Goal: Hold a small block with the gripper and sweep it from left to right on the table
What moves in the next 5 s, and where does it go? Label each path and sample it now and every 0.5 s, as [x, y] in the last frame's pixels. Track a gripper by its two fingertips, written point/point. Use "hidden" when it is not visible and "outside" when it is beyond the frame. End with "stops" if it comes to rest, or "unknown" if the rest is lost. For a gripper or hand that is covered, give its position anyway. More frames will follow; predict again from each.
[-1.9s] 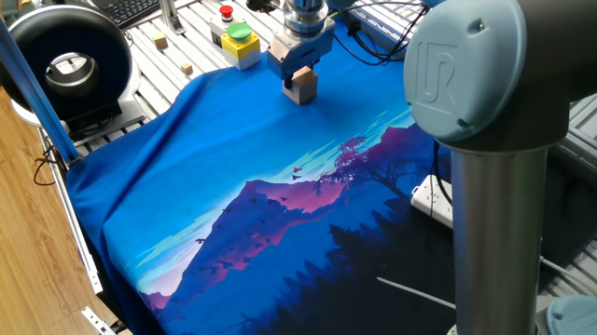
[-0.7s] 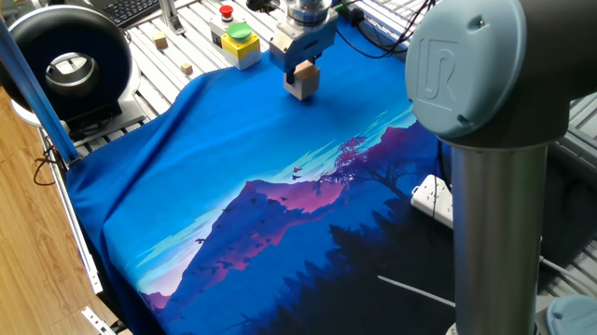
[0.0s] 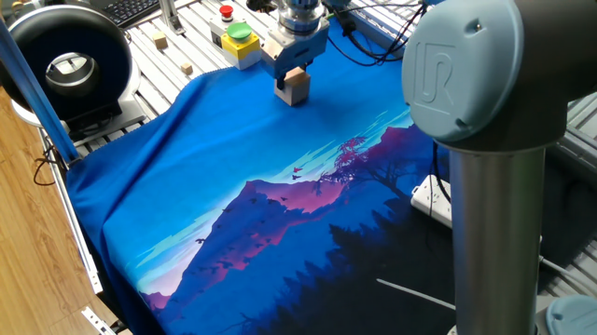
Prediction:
wooden cube block: [293, 87] [287, 90] [283, 93] [278, 97] [272, 99] [266, 103] [262, 107] [260, 109] stops
gripper: [289, 81]/[291, 80] [284, 85]/[286, 84] [280, 88]/[282, 86] [274, 92]/[277, 91] [269, 94]/[271, 93] [264, 97]/[267, 96] [258, 103]/[261, 102] [258, 104]/[260, 103] [257, 106]/[260, 105] stops

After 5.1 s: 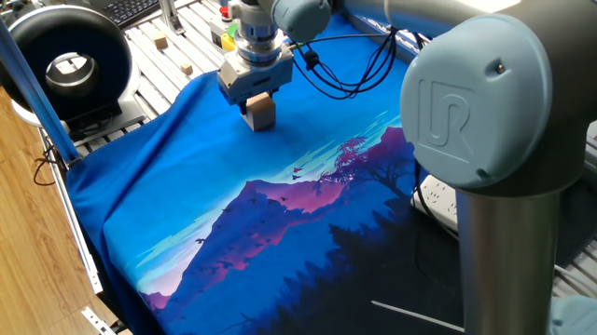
wooden cube block: [258, 112] [254, 114] [249, 115] [243, 116] [240, 118] [237, 121] [234, 122] stops
gripper: [253, 108]/[255, 107] [251, 108]/[254, 107] [243, 111]/[252, 108] [238, 112]/[247, 109] [234, 114]/[243, 111] [230, 117]/[240, 115] [229, 118]/[239, 116] [225, 120]/[235, 117] stops

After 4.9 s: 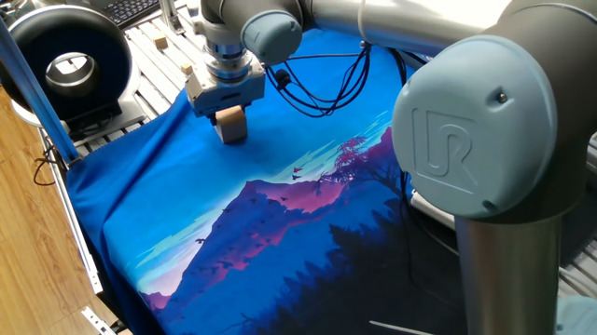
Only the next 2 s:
gripper: [228, 119]/[231, 118] [214, 122]/[242, 114] [202, 125]/[246, 110] [207, 119]/[243, 106] [225, 104]/[260, 87]

